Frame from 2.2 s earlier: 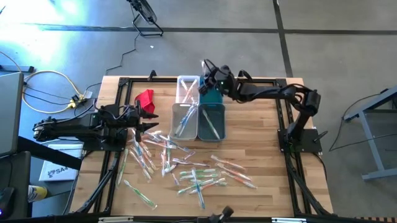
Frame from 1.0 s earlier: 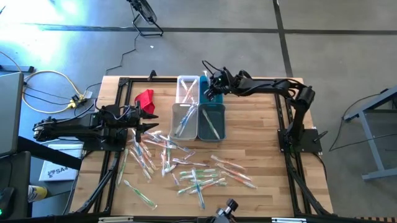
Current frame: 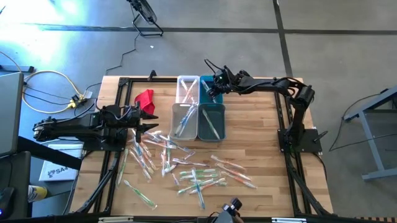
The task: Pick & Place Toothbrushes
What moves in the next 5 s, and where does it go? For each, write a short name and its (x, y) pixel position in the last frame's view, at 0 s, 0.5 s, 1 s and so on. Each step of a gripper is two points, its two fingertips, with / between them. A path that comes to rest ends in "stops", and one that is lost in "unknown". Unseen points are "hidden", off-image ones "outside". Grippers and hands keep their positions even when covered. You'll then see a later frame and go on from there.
robot's right gripper: (211, 89)/(215, 87) (207, 84)/(207, 84) (201, 90)/(201, 90) (199, 94)/(199, 94) (198, 98)/(198, 98) (207, 106)/(207, 106) (221, 132)/(221, 132) (232, 147)/(232, 147) (235, 159)/(236, 158) (236, 166)/(238, 162) (237, 166)/(239, 162)

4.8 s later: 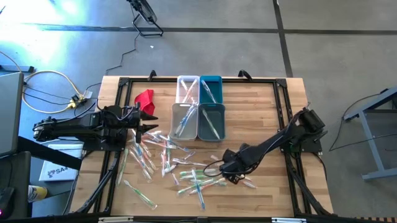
wrapped orange toothbrush: (228, 163) (228, 163) (228, 163) (229, 162) (230, 160) (228, 156) (228, 146) (229, 135) (227, 134) (225, 139) (225, 139)
robot's right gripper: (236, 166)/(239, 162) (237, 166)/(239, 162) (237, 166)/(239, 163) (238, 165)/(239, 163) (238, 166)/(239, 165) (237, 162)/(237, 161) (234, 151)/(234, 150) (234, 140)/(235, 139) (233, 137)/(233, 136) (230, 145)/(231, 144) (230, 144)/(230, 144)

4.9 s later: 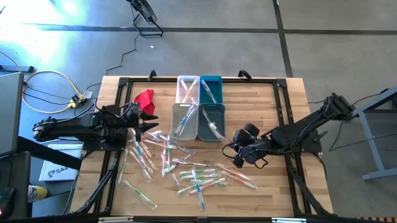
wrapped orange toothbrush: (225, 139) (225, 139) (224, 140) (221, 139) (218, 135) (216, 134) (216, 134) (215, 134) (212, 127) (209, 120) (207, 117)
robot's left gripper: (158, 118)/(159, 123) (164, 118)/(165, 124) (172, 119)/(172, 125) (174, 114)/(174, 120) (182, 108)/(181, 114) (184, 109)/(182, 114) (184, 109)/(182, 114) (184, 108)/(182, 114) (186, 106)/(184, 112) (185, 106)/(183, 112) (188, 108)/(186, 115)
robot's right gripper: (230, 145)/(230, 144) (230, 144)/(230, 144) (229, 144)/(230, 144) (226, 143)/(226, 142) (222, 137)/(222, 136) (221, 137)/(222, 136) (221, 137)/(222, 136) (221, 136)/(221, 136) (215, 131)/(215, 131) (212, 123)/(212, 122) (211, 119)/(211, 118)

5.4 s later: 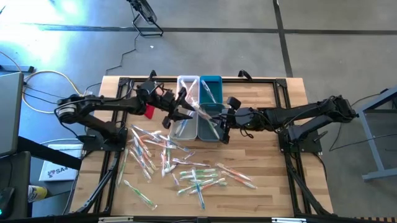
wrapped orange toothbrush: (207, 116) (207, 116) (207, 116) (207, 116) (207, 116) (208, 117) (207, 117) (207, 117) (206, 116) (204, 112) (194, 89)
robot's left gripper: (196, 111)/(193, 117) (199, 109)/(197, 116) (200, 106)/(199, 114) (201, 107)/(200, 114) (205, 111)/(202, 118) (206, 111)/(203, 118) (205, 113)/(204, 115) (205, 113)/(205, 114) (205, 114)/(205, 115) (203, 109)/(203, 110) (193, 80)/(193, 80)
robot's right gripper: (211, 119)/(211, 118) (211, 119)/(211, 118) (211, 119)/(211, 118) (211, 119)/(211, 118) (211, 118)/(212, 118) (212, 117)/(212, 117) (212, 118)/(212, 118) (211, 119)/(212, 119) (209, 120)/(211, 114) (223, 122)/(226, 110) (233, 124)/(235, 113)

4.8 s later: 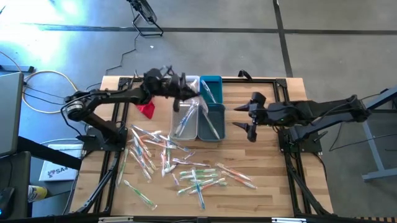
wrapped orange toothbrush: (200, 98) (185, 76) (184, 81) (184, 85) (185, 88) (187, 90) stops
robot's left gripper: (200, 93)/(200, 94) (184, 71)/(185, 71) (181, 76)/(181, 77) (183, 81)/(183, 81) (184, 81)/(186, 83) (186, 78)/(190, 82) (187, 76)/(190, 81) (189, 83)/(190, 87) (186, 85)/(186, 85) (173, 97)/(173, 97) (170, 112)/(170, 112)
robot's right gripper: (232, 123)/(235, 111) (229, 127)/(231, 117) (223, 126)/(226, 117) (221, 126)/(224, 116) (220, 125)/(223, 116) (218, 124)/(221, 115) (215, 123)/(219, 114) (215, 123)/(219, 115) (215, 124)/(219, 117) (217, 125)/(217, 124) (218, 136)/(218, 136)

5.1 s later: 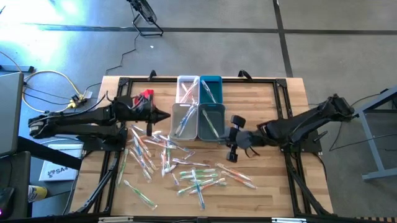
robot's left gripper: (171, 116)/(171, 116) (170, 130)/(170, 130) (170, 131)/(170, 131) stops
robot's right gripper: (219, 139)/(219, 139) (226, 157)/(226, 157) (233, 173)/(233, 173) (233, 177)/(233, 177) (209, 171)/(209, 171) (199, 164)/(199, 163) (201, 164)/(202, 158) (201, 165)/(202, 160) (199, 163)/(199, 158) (200, 168)/(201, 164) (199, 167)/(200, 163)

